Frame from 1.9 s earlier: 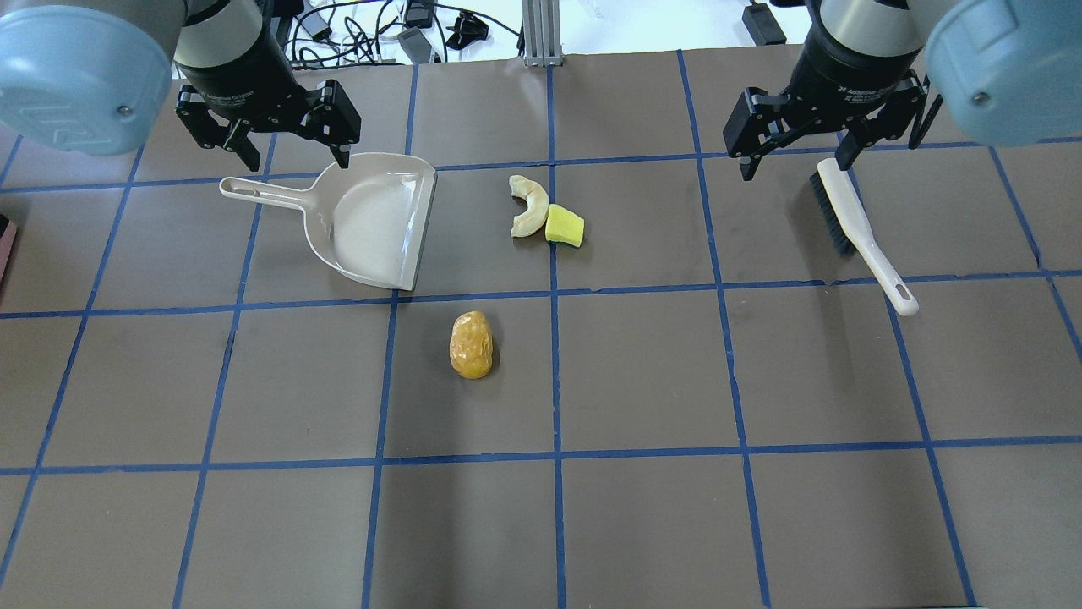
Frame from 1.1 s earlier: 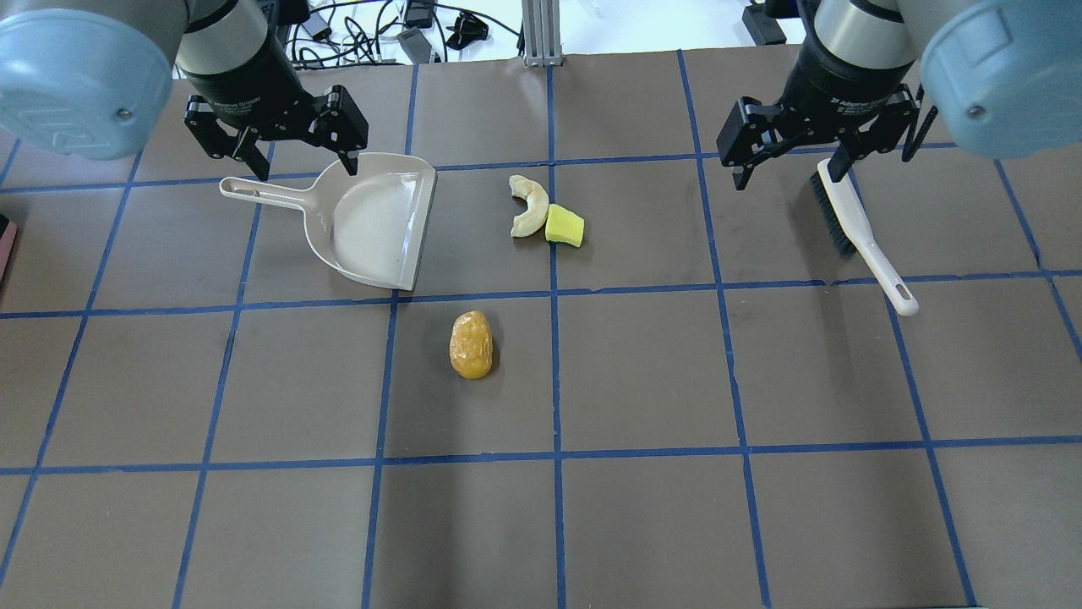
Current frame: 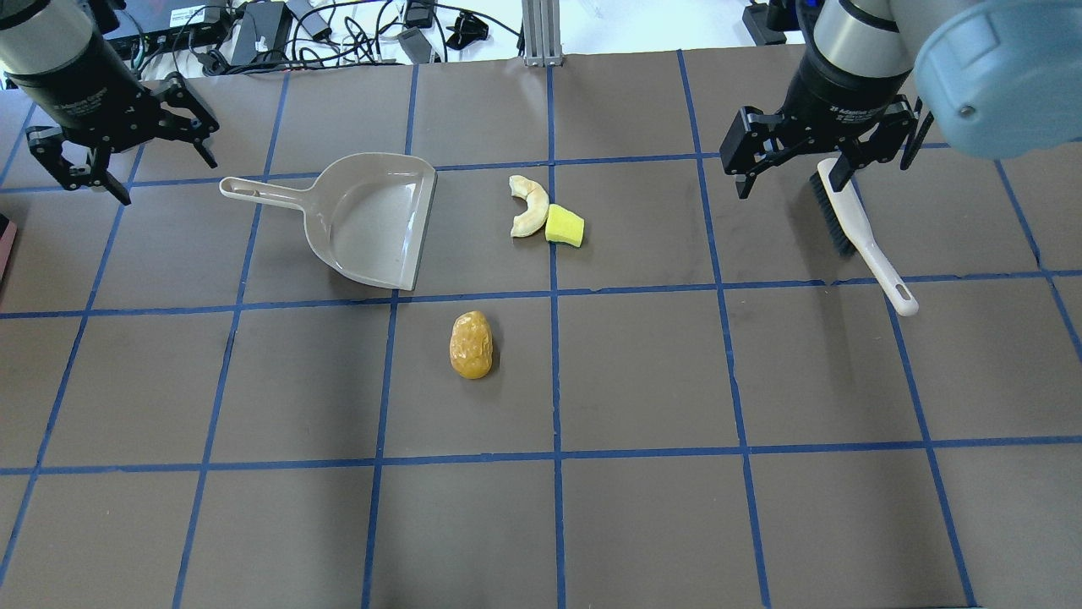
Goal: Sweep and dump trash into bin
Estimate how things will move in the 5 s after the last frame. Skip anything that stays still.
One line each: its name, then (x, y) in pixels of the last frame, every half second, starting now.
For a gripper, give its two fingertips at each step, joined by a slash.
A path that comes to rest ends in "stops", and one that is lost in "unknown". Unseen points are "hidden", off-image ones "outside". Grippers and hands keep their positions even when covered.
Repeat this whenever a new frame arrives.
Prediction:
beige dustpan: (352, 217) (352, 217) (352, 217) (352, 217) (352, 217) (352, 217) (352, 217) (352, 217) (352, 215) (355, 204) (359, 194)
robot's left gripper: (136, 199)/(214, 166) (121, 191)/(178, 144) (140, 175)/(173, 124) (225, 162)/(241, 109) (259, 189)/(272, 143) (251, 212)/(259, 177) (245, 224)/(253, 189) (252, 213)/(259, 179) (268, 213)/(274, 184) (284, 207)/(288, 191) (282, 191)/(286, 174)
robot's right gripper: (743, 192)/(829, 187) (747, 221)/(828, 213) (780, 215)/(858, 209) (812, 218)/(887, 208) (859, 272)/(922, 265) (870, 294)/(938, 283) (876, 292)/(943, 280) (854, 299)/(913, 290) (851, 292)/(907, 283) (855, 290)/(903, 282) (867, 289)/(894, 285)

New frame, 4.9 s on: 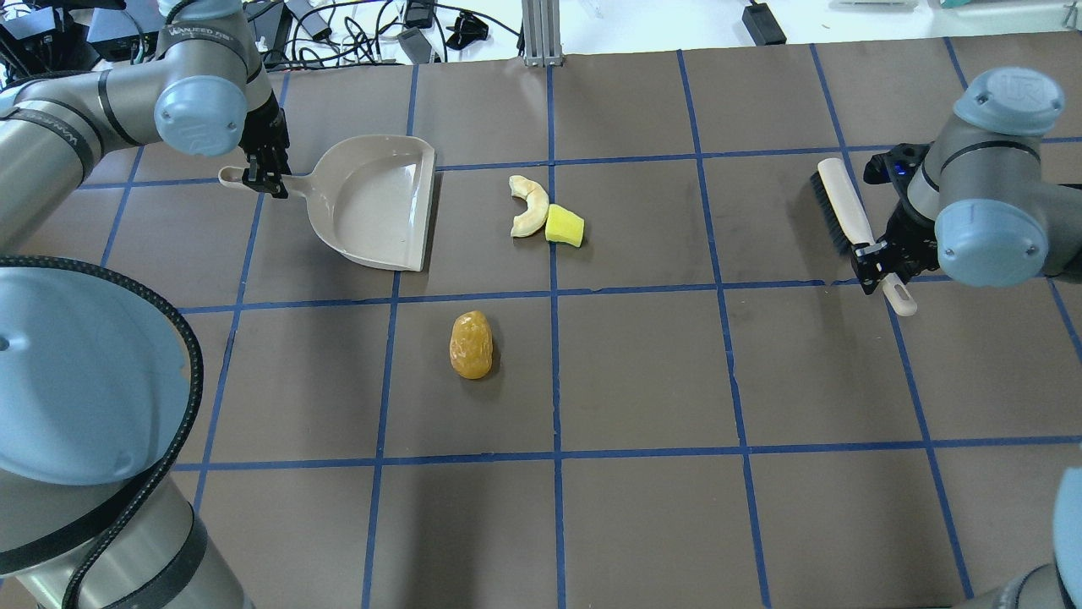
beige dustpan: (353, 198) (373, 183) (398, 178) (422, 183) (437, 206) (433, 205) (424, 205) (425, 204) (436, 204) (446, 205) (453, 205)
white brush with black bristles: (859, 232) (854, 232) (854, 220) (847, 206) (810, 209) (761, 205) (700, 211) (638, 219) (578, 231) (522, 240) (482, 241)
pale curved food piece: (531, 205) (531, 205) (531, 205) (531, 205) (534, 206) (534, 206) (534, 206) (534, 206) (529, 204) (486, 196) hidden
robot's left gripper: (281, 197)/(285, 181) (299, 186)/(302, 169) (334, 182)/(334, 165) (350, 186)/(351, 170) (367, 212)/(369, 197) (362, 208)/(364, 193) (352, 207)/(354, 192) (353, 208)/(354, 193) (367, 209)/(367, 194) (379, 211)/(379, 196) (382, 211)/(383, 196)
robot's right gripper: (866, 290)/(895, 285) (871, 290)/(889, 288) (872, 287)/(890, 285) (861, 268)/(879, 266) (817, 271)/(834, 271) (766, 265)/(783, 266) (710, 268)/(729, 267) (633, 276)/(651, 276) (574, 292)/(592, 293) (514, 304)/(531, 305) (468, 304)/(486, 306)

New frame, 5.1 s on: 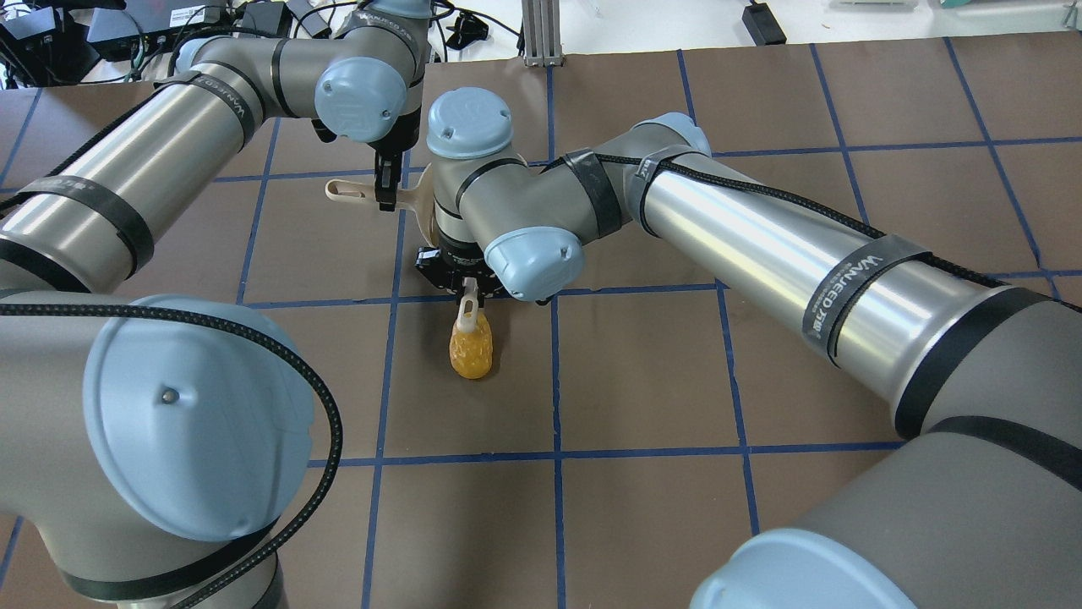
beige dustpan: (455, 205) (476, 203) (465, 202) (450, 206) (445, 208) (453, 207) (456, 207) (456, 208) (444, 213) (413, 219) (352, 225)
white brush with black bristles: (475, 240) (498, 213) (537, 194) (553, 189) (552, 189) (552, 207) (535, 212) (510, 211) (491, 198) (494, 195) (532, 211)
pale curved food piece: hidden hidden (489, 174) (482, 178) (478, 179) (487, 177) hidden hidden hidden hidden (384, 189)
yellow sponge piece: hidden hidden hidden (522, 196) (516, 194) hidden hidden hidden hidden hidden (380, 228)
robot's left gripper: (386, 211)/(388, 196) (408, 204)/(412, 188) (396, 197)/(401, 181) (371, 209)/(378, 193) (370, 209)/(377, 193) (380, 206)/(387, 189) (382, 206)/(390, 189) (382, 207)/(390, 190) (377, 210)/(385, 193) (343, 210)/(352, 194) (271, 219)/(283, 202)
robot's right gripper: (463, 302)/(481, 304) (486, 276)/(504, 277) (533, 255)/(552, 256) (552, 252)/(572, 253) (538, 251)/(558, 254) (540, 267)/(560, 268) (516, 274)/(536, 277) (484, 270)/(505, 275) (437, 253)/(457, 261) (454, 261)/(475, 269) (506, 283)/(529, 287)

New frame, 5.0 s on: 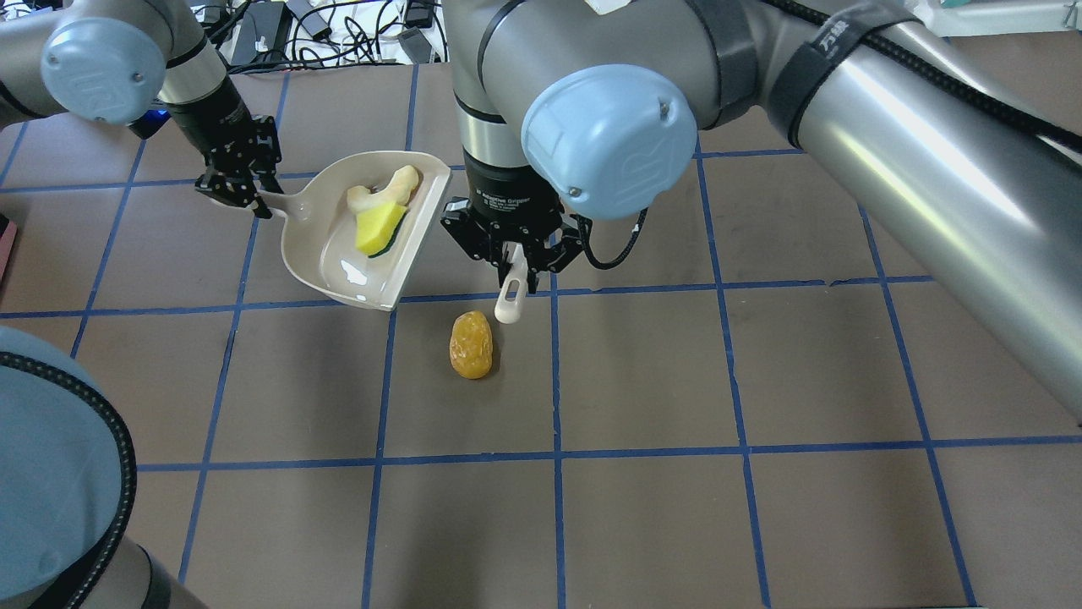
beige dustpan: (352, 225) (251, 272) (227, 294) (276, 315) (320, 301) (330, 299) (308, 304) (291, 312) (269, 326) (262, 325) (274, 330)
white brush with black bristles: (533, 211) (537, 295) (529, 335) (504, 362) (449, 357) (417, 352) (416, 352) (423, 354) stops
pale curved food piece: (384, 189) (282, 241) (258, 262) (307, 281) (349, 270) (365, 266) hidden hidden (298, 291) (288, 290) (297, 296)
yellow sponge piece: (380, 228) (289, 274) (271, 295) (314, 317) hidden hidden hidden (322, 322) (302, 331) (295, 329) (306, 333)
robot's left gripper: (270, 219)/(281, 203) (162, 279)/(170, 262) (141, 305)/(145, 287) (186, 313)/(193, 295) (243, 297)/(250, 278) (247, 309)/(253, 290) (220, 308)/(226, 289) (199, 313)/(207, 294) (180, 329)/(188, 310) (171, 326)/(178, 307) (188, 334)/(194, 315)
robot's right gripper: (507, 284)/(530, 288) (531, 358)/(552, 360) (521, 392)/(541, 394) (491, 424)/(510, 426) (439, 427)/(457, 430) (401, 415)/(420, 417) (400, 415)/(419, 417) (409, 420)/(428, 422) stops

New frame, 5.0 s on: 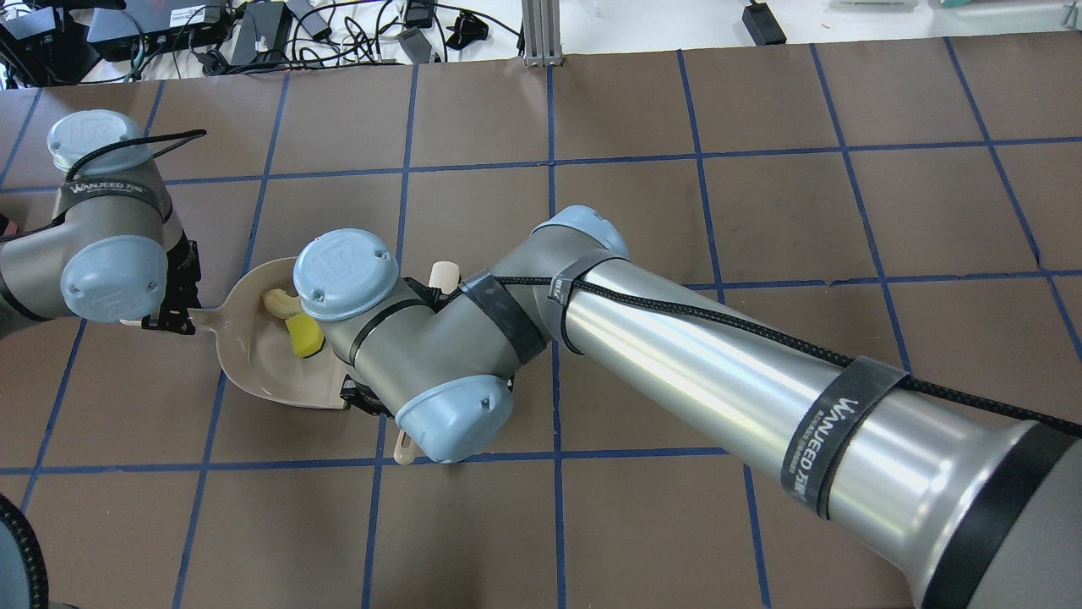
beige dustpan: (274, 330) (308, 322) (327, 316) (318, 309) (290, 300) (212, 284) (97, 283) (21, 270) (3, 237) hidden hidden
white brush with black bristles: (423, 359) (401, 361) (373, 348) (390, 338) (415, 326) (448, 285) (537, 218) (658, 172) (757, 156) (804, 154) (825, 162)
pale curved food piece: (298, 296) hidden (360, 277) hidden (316, 257) (252, 245) (140, 241) (29, 232) hidden hidden hidden
yellow sponge piece: (306, 333) hidden hidden hidden (281, 289) (207, 279) (93, 281) hidden hidden hidden hidden
golden-brown potato: hidden hidden hidden hidden (282, 335) (192, 323) (79, 326) hidden hidden hidden hidden
robot's left gripper: (189, 334)/(195, 315) (231, 329)/(237, 310) (251, 324)/(256, 305) (253, 316)/(261, 297) (213, 287)/(222, 268) (120, 275)/(131, 256) outside/(8, 259) outside outside outside outside
robot's right gripper: (408, 423)/(427, 426) (381, 426)/(400, 429) (349, 409)/(367, 413) (356, 401)/(375, 405) (397, 391)/(417, 394) (436, 354)/(456, 357) (526, 291)/(546, 293) (651, 238)/(672, 238) (760, 220)/(781, 218) (817, 214)/(837, 212) (848, 222)/(866, 219)

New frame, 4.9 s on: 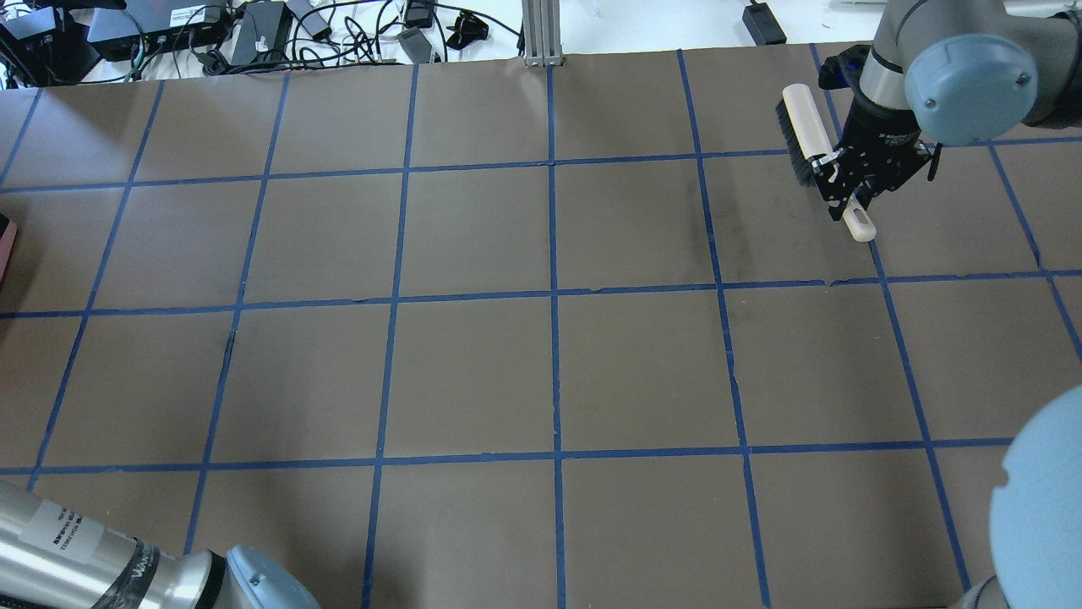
white brush with black bristles: (822, 157) (835, 176) (849, 195) (852, 200) (852, 199) (855, 198) (861, 201) (864, 204) (859, 209) stops
robot's right gripper: (836, 217)/(855, 214) (866, 244)/(884, 241) (863, 258)/(881, 256) (862, 258)/(880, 256) (862, 258)/(880, 256) (865, 257)/(883, 255) (876, 261)/(894, 259) (872, 260)/(890, 259) (867, 266)/(885, 265) stops

